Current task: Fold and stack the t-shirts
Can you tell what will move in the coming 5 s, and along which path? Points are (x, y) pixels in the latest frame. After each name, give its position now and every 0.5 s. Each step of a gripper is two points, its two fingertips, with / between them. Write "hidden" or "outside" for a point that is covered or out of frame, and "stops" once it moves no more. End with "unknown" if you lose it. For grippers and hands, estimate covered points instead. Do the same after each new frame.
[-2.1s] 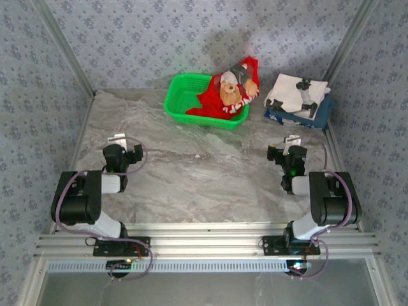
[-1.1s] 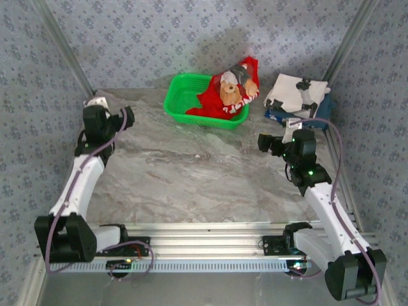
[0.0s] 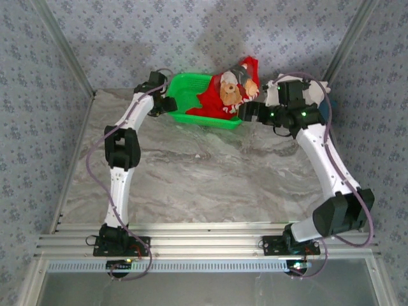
green plastic basket: (206, 101) (198, 123) (190, 137) (172, 133) (118, 120) (102, 122) (103, 120) stops
red t-shirt with bear print: (228, 92) (219, 118) (211, 131) (211, 117) (248, 79) (253, 151) (228, 155) (220, 157) (217, 157) (216, 157) (245, 109)
robot's left gripper: (160, 112)/(172, 109) (157, 130)/(159, 129) (144, 155)/(147, 154) (136, 153)/(138, 151) (106, 156)/(106, 153) (100, 159)/(99, 156) (114, 160)/(107, 140) (116, 135)/(115, 111) (157, 147)/(176, 135) (172, 156)/(193, 151) (150, 146)/(172, 139)
robot's right gripper: (241, 112)/(261, 115) (250, 104)/(266, 109) (236, 119)/(249, 125) (236, 92)/(237, 93) (288, 48)/(288, 48) (243, 106)/(243, 106) (219, 123)/(220, 123) (193, 129)/(208, 130) (232, 160)/(242, 165) (224, 160)/(229, 163) (240, 74)/(240, 74)

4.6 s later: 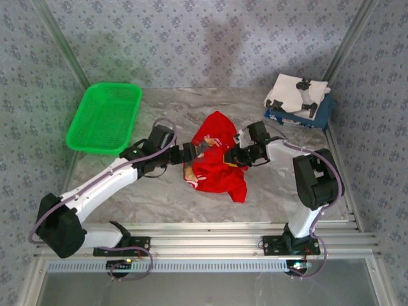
red t-shirt with bear print: (216, 157) (253, 96) (239, 122) (225, 151) stops
robot's left gripper: (171, 156)/(192, 151) (147, 136)/(170, 129) (140, 121)/(163, 113) (150, 162)/(171, 155) (166, 177)/(186, 172) (164, 166)/(184, 160) (149, 168)/(169, 160) (145, 172)/(166, 164) (145, 172)/(165, 164) (155, 168)/(175, 161) (181, 165)/(200, 161)
robot's right gripper: (223, 161)/(226, 163) (254, 45)/(254, 45) (207, 102)/(208, 101) (178, 151)/(189, 149) (218, 165)/(231, 165) (270, 150)/(283, 155) (266, 142)/(276, 144) (265, 150)/(273, 150) (271, 147)/(271, 147) (270, 144)/(273, 144) (269, 152)/(273, 153)

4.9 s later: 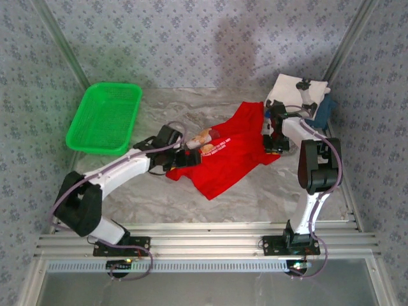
red t-shirt with bear print: (226, 150) (226, 150) (226, 150) (226, 150) (225, 150) (223, 146) (220, 143) (219, 144) (222, 151) (226, 156) (228, 156)
robot's left gripper: (178, 165)/(198, 160) (184, 167)/(204, 163) (185, 167)/(204, 163) (185, 167)/(204, 163) (184, 168)/(202, 165) (182, 164)/(196, 160) (168, 157)/(183, 151) (156, 91)/(175, 82) (188, 116)/(207, 113) (214, 129)/(233, 130) (220, 143)/(221, 143)
robot's right gripper: (269, 152)/(273, 152) (269, 153)/(273, 154) (270, 155)/(272, 155) (272, 154)/(273, 154) (272, 148)/(272, 148) (272, 123)/(272, 123) (275, 109)/(275, 109) (235, 77)/(236, 77) (262, 180)/(262, 180) (285, 178)/(285, 178) (278, 160)/(278, 160)

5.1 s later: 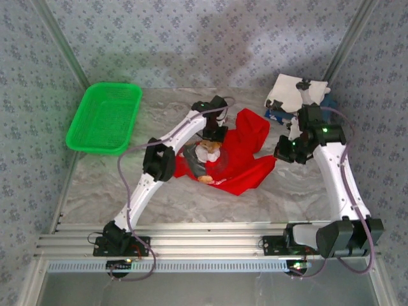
red t-shirt with bear print: (228, 156) (216, 128) (215, 128) (221, 149) (220, 149) (219, 150) (218, 150) (221, 141) (224, 133) stops
robot's left gripper: (220, 141)/(220, 141) (183, 63)/(183, 63) (175, 183)/(185, 179) (161, 132)/(174, 122) (180, 137)/(192, 132) (189, 137)/(201, 133) (195, 127)/(195, 127) (177, 64)/(177, 64) (163, 128)/(165, 128) (145, 176)/(156, 164) (168, 151)/(176, 144)
robot's right gripper: (276, 156)/(276, 156) (291, 107)/(291, 107) (289, 157)/(289, 158) (288, 162)/(289, 162) (286, 162)/(287, 162) (285, 163)/(285, 163) (284, 164)/(284, 164) (286, 142)/(287, 143) (288, 141)/(288, 141) (284, 161)/(284, 161) (282, 166)/(282, 166)

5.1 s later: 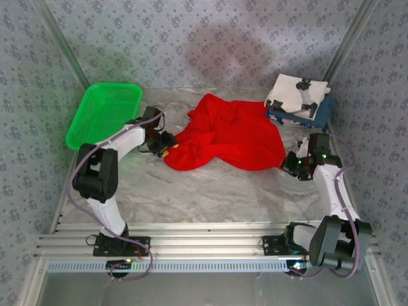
red t-shirt with bear print: (228, 135) (228, 135) (227, 134) (224, 139) (218, 147) (218, 147) (218, 147) (218, 148) (218, 148) (216, 134) (213, 110)
robot's left gripper: (168, 152)/(176, 146) (169, 153)/(176, 149) (170, 156)/(170, 156) (158, 163)/(158, 163) (148, 203)/(154, 199) (151, 207)/(158, 197) (153, 200)/(158, 189) (150, 200)/(156, 190) (152, 198)/(156, 188) (156, 193)/(156, 193) (143, 134)/(143, 134)
robot's right gripper: (282, 166)/(282, 167) (282, 168)/(282, 168) (282, 168)/(282, 168) (287, 170)/(287, 170) (291, 172)/(292, 172) (291, 172)/(292, 172) (289, 172)/(289, 172) (287, 171)/(288, 172) (286, 170)/(286, 171) (285, 170)/(286, 170) (287, 125)/(288, 125)

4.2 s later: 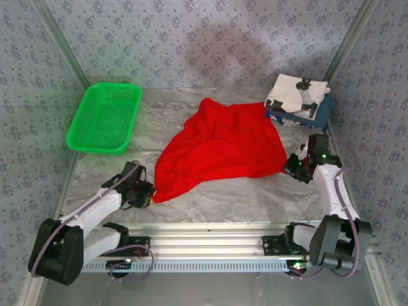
red t-shirt with bear print: (218, 148) (215, 124) (211, 100) (209, 90) (210, 99) (207, 103) (200, 98) (202, 107) (205, 160) (203, 169) (204, 158)
robot's left gripper: (153, 198)/(154, 194) (155, 175)/(155, 175) (131, 106)/(131, 106) (79, 7)/(79, 7) outside (113, 12)/(113, 12) outside (123, 102)/(123, 102) (125, 197)/(125, 197) (126, 194)/(126, 194) (126, 168)/(126, 168)
robot's right gripper: (286, 170)/(286, 170) (285, 163)/(285, 163) (294, 94)/(294, 94) (323, 26)/(323, 26) (334, 23)/(334, 24) (300, 28)/(300, 28) (316, 7)/(316, 8) (285, 117)/(286, 117) (281, 179)/(281, 179) (284, 189)/(284, 189) (284, 178)/(284, 179)

